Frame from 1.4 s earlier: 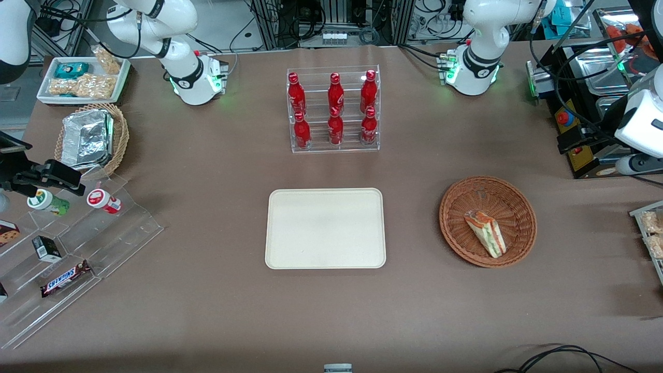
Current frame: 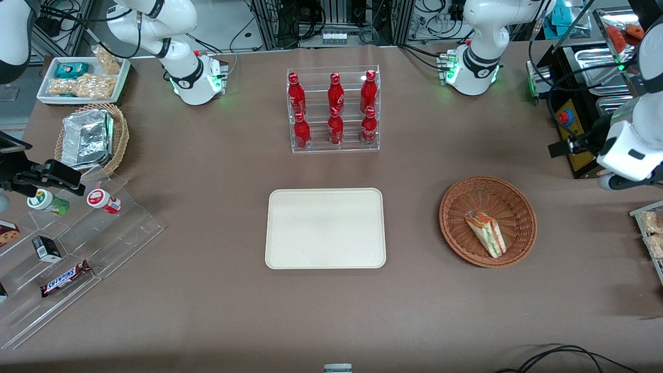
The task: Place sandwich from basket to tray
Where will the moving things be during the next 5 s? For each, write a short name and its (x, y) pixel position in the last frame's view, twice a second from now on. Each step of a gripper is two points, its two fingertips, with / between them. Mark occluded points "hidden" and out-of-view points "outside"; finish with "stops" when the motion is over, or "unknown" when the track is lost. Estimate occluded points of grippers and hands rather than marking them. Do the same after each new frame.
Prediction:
triangular sandwich: (486, 234) (486, 234) (486, 234) (486, 234) (486, 234) (488, 232) (490, 231) (433, 217) (358, 219) (336, 229) (334, 232)
gripper: (553, 152)/(594, 141) (520, 204)/(551, 190) (494, 225)/(517, 210) (483, 235)/(504, 218) (480, 234)/(499, 220) (488, 233)/(492, 229) (499, 223)/(500, 221) (444, 208)/(447, 207) (367, 198)/(369, 198) (340, 217)/(342, 216) (333, 222)/(344, 219)

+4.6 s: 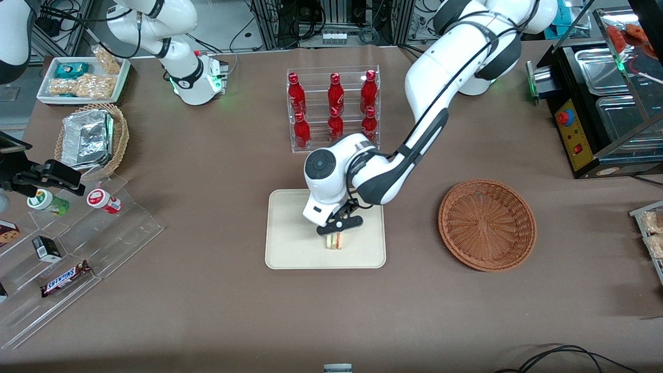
gripper: (339, 218)/(342, 218) (332, 223)/(345, 219) (336, 225)/(365, 215) (381, 206)/(416, 193) (444, 168)/(482, 157) (490, 143)/(528, 131) (517, 141)/(557, 130) (539, 132)/(581, 122) (526, 127)/(569, 120) (521, 121)/(565, 115) (528, 121)/(572, 115)

